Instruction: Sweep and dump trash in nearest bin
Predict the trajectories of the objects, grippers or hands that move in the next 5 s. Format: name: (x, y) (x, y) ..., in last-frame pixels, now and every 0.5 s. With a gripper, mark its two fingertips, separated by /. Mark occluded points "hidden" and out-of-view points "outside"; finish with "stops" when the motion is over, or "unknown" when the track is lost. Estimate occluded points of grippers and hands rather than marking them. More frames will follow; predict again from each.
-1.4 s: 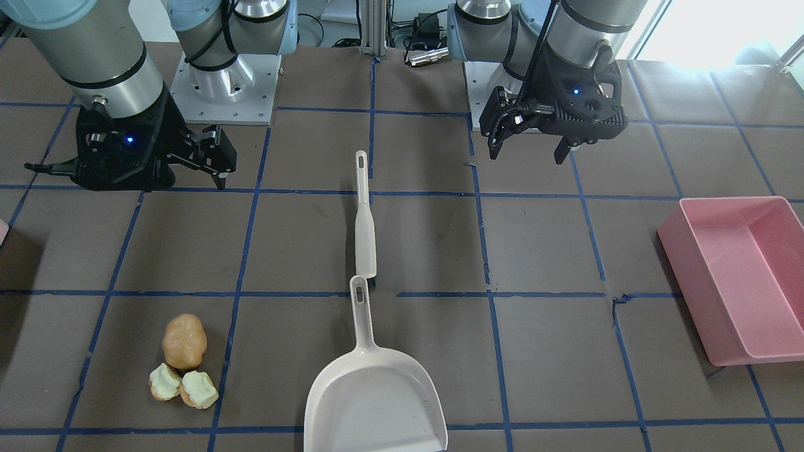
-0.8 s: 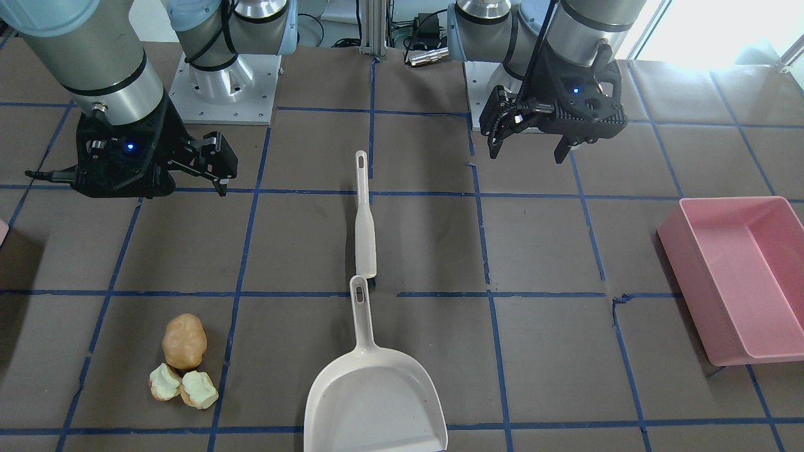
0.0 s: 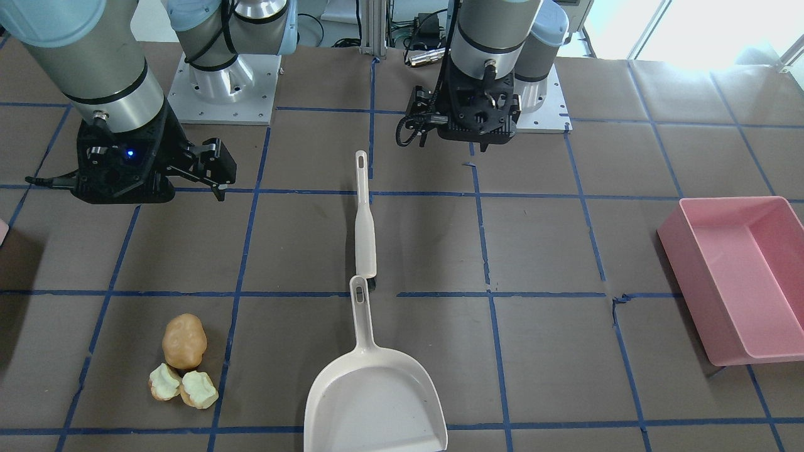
white hand brush: (364, 220) (364, 220) (364, 220) (364, 220) (364, 220) (364, 220) (360, 220) (358, 217) (362, 209) (400, 208) (463, 211)
robot's left gripper: (480, 148)/(425, 144) (424, 150)/(375, 151) (394, 168)/(351, 166) (382, 176)/(343, 172) (383, 175)/(347, 171) (380, 175)/(351, 172) (374, 175)/(356, 173) (371, 175)/(359, 174) (369, 164)/(357, 163) (380, 151)/(366, 151) (439, 155)/(422, 155)
robot's right gripper: (220, 197)/(153, 198) (220, 199)/(153, 200) (221, 197)/(154, 199) (220, 198)/(153, 200) (221, 198)/(154, 200) (222, 199)/(156, 201) (223, 199)/(157, 201) (223, 199)/(157, 201) (222, 199)/(156, 201) (224, 199)/(159, 203) (243, 217)/(180, 222)

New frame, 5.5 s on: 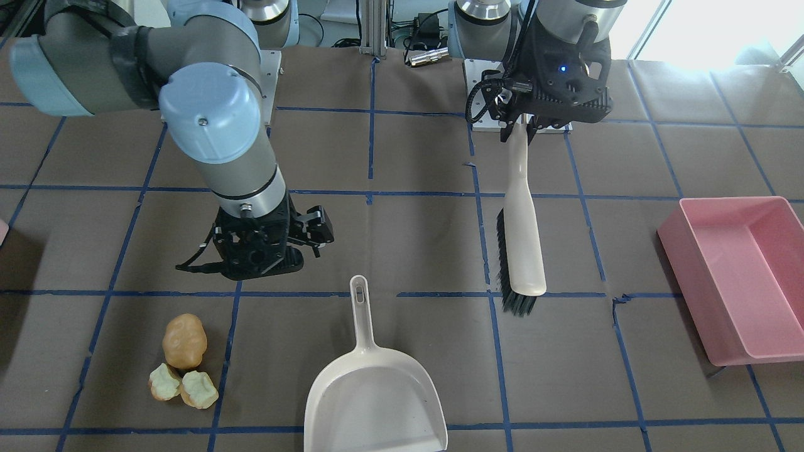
white dustpan: (373, 379) (373, 379) (373, 379) (373, 379) (373, 379) (373, 379) (373, 379) (368, 381) (345, 384) (256, 377) (168, 370)
robot's right gripper: (314, 253)/(256, 262) (376, 268)/(323, 276) (387, 300)/(339, 307) (383, 293)/(337, 299) (382, 293)/(339, 298) (380, 295)/(342, 300) (371, 298)/(349, 301) (367, 298)/(350, 300) (348, 301)/(330, 303) (267, 288)/(246, 293) (142, 267)/(119, 276)

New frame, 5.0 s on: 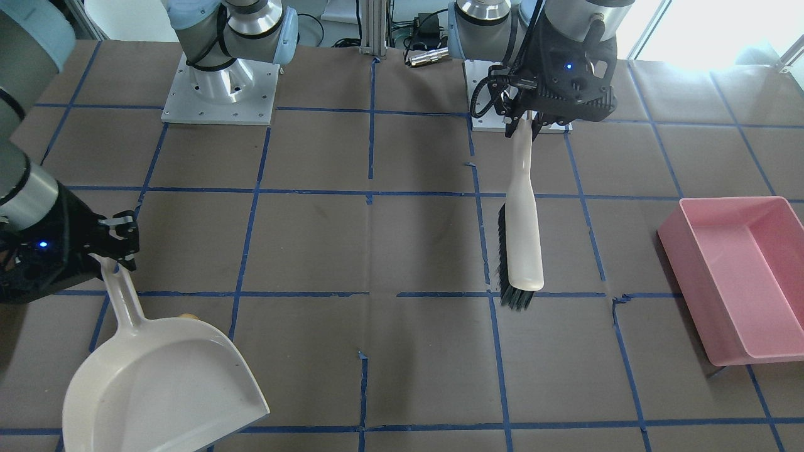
white hand brush: (520, 211) (519, 211) (493, 222) (464, 235) (436, 248) (350, 287) (284, 314) (267, 313) (250, 312) (237, 314) (231, 322)
white dustpan: (160, 369) (73, 361) (60, 358) (57, 356) (53, 353) (63, 356) (73, 360) (75, 361) (77, 362) (80, 363) (84, 364)
robot's left gripper: (526, 137)/(508, 134) (524, 138)/(506, 135) (523, 138)/(505, 135) (513, 144)/(495, 142) (463, 172)/(445, 170) (387, 217)/(372, 211) (311, 269)/(298, 265) (268, 265)/(254, 267) (252, 255)/(238, 257) (240, 260)/(226, 263) (227, 272)/(213, 277)
robot's right gripper: (130, 267)/(107, 275) (4, 257)/outside outside outside outside outside outside outside outside outside outside

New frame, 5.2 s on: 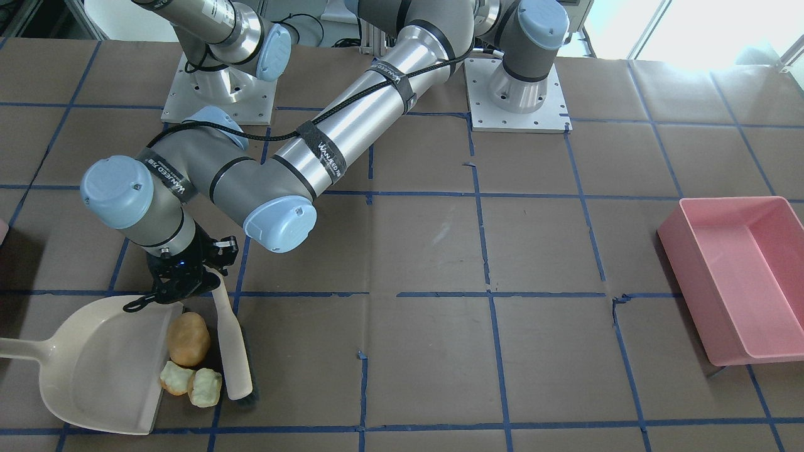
white hand brush: (229, 325) (192, 317) (154, 310) (127, 303) (146, 297) (165, 292) (169, 297) (173, 304) (174, 308) (159, 303) (160, 294)
brown potato-shaped roll: (188, 339) (159, 335) (131, 335) (111, 336) (126, 331) (141, 327) (136, 326) (129, 326) (121, 327) (108, 328) (98, 329)
pale bread chunk: (176, 378) (127, 376) (108, 379) (97, 383) (96, 383) (95, 383) (95, 383) (95, 383) (95, 384) (94, 388) (92, 392)
pale bread chunk: (205, 388) (161, 382) (154, 371) (154, 359) (166, 355) (178, 351) (167, 350) (155, 350) (141, 351) (119, 355) (101, 359)
robot's left gripper: (225, 272)/(212, 276) (211, 266)/(198, 268) (179, 254)/(165, 252) (171, 250)/(158, 247) (179, 245)/(165, 241) (193, 234)/(178, 233) (213, 240)/(199, 243) (210, 251)/(196, 255) (190, 253)/(176, 253) (179, 248)/(166, 245) (189, 245)/(176, 242)

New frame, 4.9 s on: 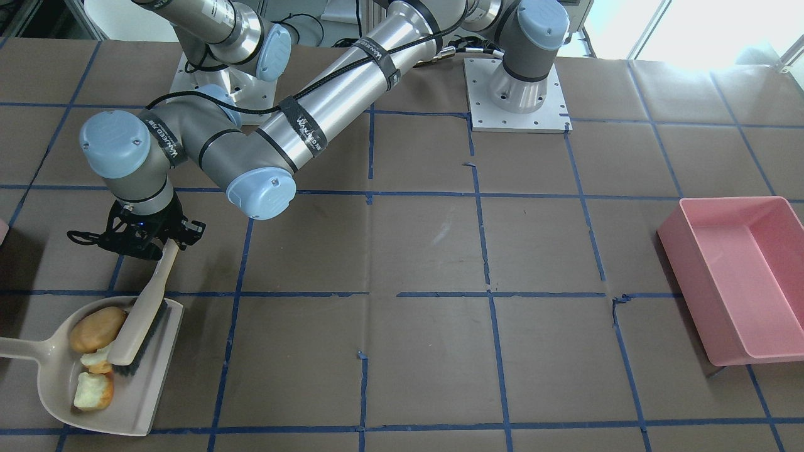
white hand brush: (147, 299) (216, 271) (284, 244) (330, 227) (350, 221) (370, 215) stops
white dustpan: (85, 365) (84, 367) (83, 369) (68, 359) (36, 336) (4, 312) hidden hidden hidden hidden hidden
robot's left gripper: (185, 246)/(172, 242) (207, 246)/(193, 244) (285, 220)/(271, 220) (363, 165)/(350, 165) (373, 165)/(361, 166) (374, 167)/(362, 167) (374, 168)/(362, 168) (375, 168)/(362, 168) (377, 168)/(361, 169) (381, 169)/(356, 170) (387, 175)/(344, 176)

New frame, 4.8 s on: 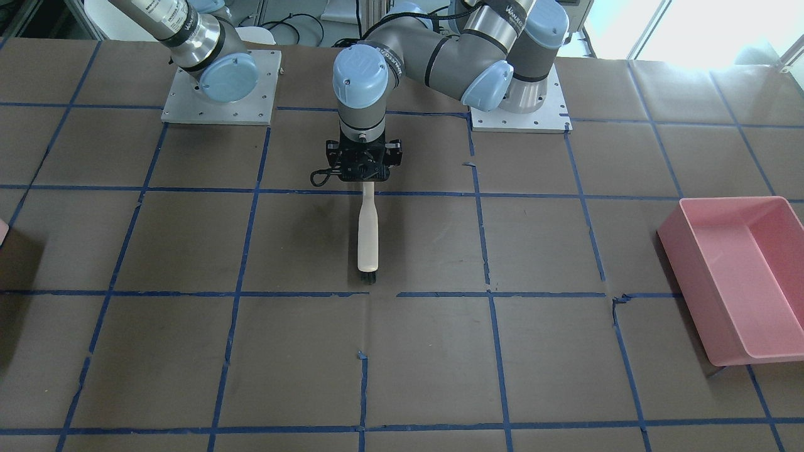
white dustpan: hidden hidden hidden hidden hidden hidden hidden (0, 374) (49, 384) (118, 397) (173, 408)
robot's left gripper: (383, 170)/(349, 171) (400, 180)/(353, 182) (470, 171)/(414, 167) (503, 175)/(444, 166) (511, 180)/(450, 172) (512, 176)/(452, 168) stops
robot's right gripper: outside outside outside outside outside outside outside outside outside (62, 310)/(33, 318) (188, 306)/(165, 311)

